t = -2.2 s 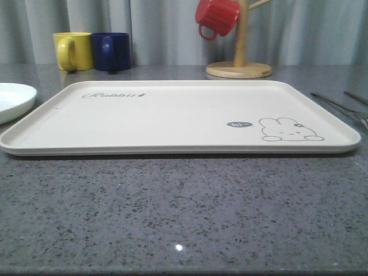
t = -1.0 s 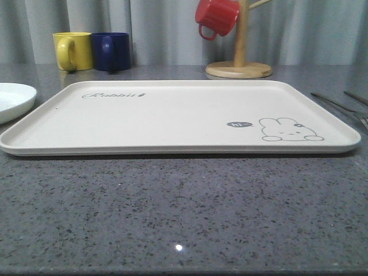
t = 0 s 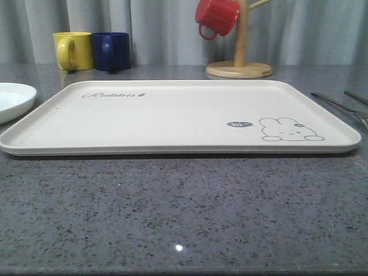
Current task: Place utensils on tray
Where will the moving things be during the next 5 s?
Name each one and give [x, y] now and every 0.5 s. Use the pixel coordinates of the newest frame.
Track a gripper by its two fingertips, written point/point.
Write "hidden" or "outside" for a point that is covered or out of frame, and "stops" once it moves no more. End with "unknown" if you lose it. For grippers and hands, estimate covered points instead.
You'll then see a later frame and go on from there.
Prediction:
white plate: [14, 102] [14, 102] [14, 102] [14, 102] [14, 101] [15, 100] [22, 44] [68, 52] [107, 91] [119, 109] [120, 111]
robot's left gripper: outside outside outside outside outside outside outside [26, 55]/[27, 54] [94, 110]/[95, 109] [93, 111]/[99, 109] [85, 80]/[101, 76]

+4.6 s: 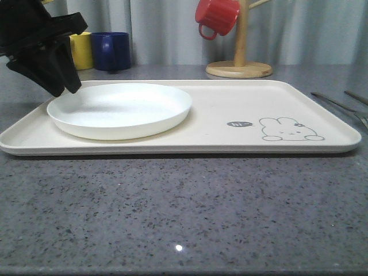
robot's left gripper: [90, 112]/[102, 108] [78, 65]/[95, 60] outside/[6, 5] outside stops
robot's right gripper: outside outside outside outside outside outside outside outside outside [338, 96]/[365, 95] [337, 112]/[352, 112]

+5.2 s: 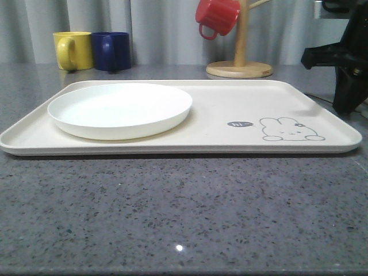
metal fork: [347, 108] [337, 65] [286, 86] [235, 107] [224, 113] stops
pair of metal chopsticks: [359, 98] [359, 98] [359, 98] [359, 98] [359, 98] [359, 98] [359, 98] [359, 98] [359, 98] [358, 97] [329, 68]
robot's right gripper: [342, 111]/[346, 111] [315, 65]/[320, 66] [228, 85]/[232, 86] [211, 109]/[215, 109] [201, 110]/[225, 111] [249, 74]/[278, 72] outside outside outside outside [312, 67]/[320, 68]

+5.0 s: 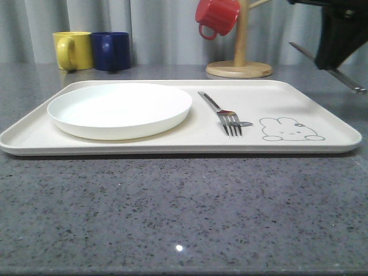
pair of metal chopsticks: [329, 68] [257, 101] [255, 113] stops
metal spoon: hidden hidden hidden hidden hidden hidden hidden hidden hidden [344, 60] [306, 92]
robot's right gripper: [312, 67]/[320, 68] [247, 104]/[255, 105] [245, 114]/[253, 115] [239, 109]/[263, 111] [360, 44]/outside outside outside outside outside [348, 66]/[353, 66] [284, 89]/[288, 89]

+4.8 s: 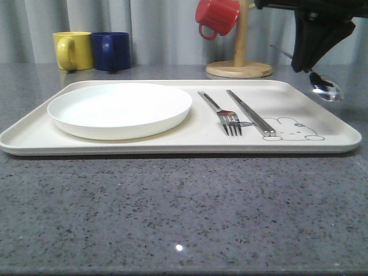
metal spoon: [314, 77] [295, 114] stops
robot's right gripper: [296, 71]/[301, 71] [280, 109]/[285, 109] [275, 114]/[288, 114] [280, 79]/[304, 79] outside outside stops

